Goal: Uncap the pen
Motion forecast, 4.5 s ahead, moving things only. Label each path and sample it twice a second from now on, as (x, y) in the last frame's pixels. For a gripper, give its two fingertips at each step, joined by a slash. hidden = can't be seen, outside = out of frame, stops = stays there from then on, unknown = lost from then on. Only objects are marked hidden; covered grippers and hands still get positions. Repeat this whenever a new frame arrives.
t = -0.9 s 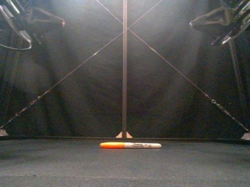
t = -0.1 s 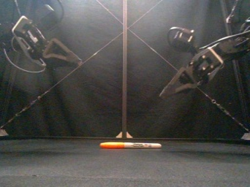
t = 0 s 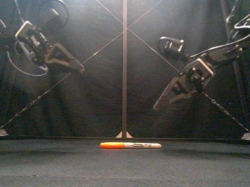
marker pen with grey barrel: (135, 146) (135, 146) (134, 141) (131, 121) (130, 115) (130, 115) (141, 112) (151, 109) (157, 107) (157, 107)
orange pen cap: (110, 145) (110, 145) (109, 141) (107, 120) (105, 114) (105, 113) (96, 110) (88, 107) (82, 103) (82, 101)
robot's left gripper: (76, 71)/(71, 63) (78, 76)/(71, 64) (85, 82)/(80, 70) (94, 99)/(91, 91) (100, 110)/(99, 105) (100, 109)/(99, 107) (87, 112)/(84, 110) (78, 104)/(75, 101) (75, 97)/(72, 94) (75, 97)/(72, 93)
robot's right gripper: (154, 105)/(150, 108) (147, 127)/(144, 127) (147, 132)/(146, 132) (142, 106)/(141, 107) (142, 104)/(141, 105) (143, 104)/(141, 105) (154, 105)/(152, 107) (166, 100)/(164, 101) (169, 98)/(166, 100) (168, 98)/(166, 100)

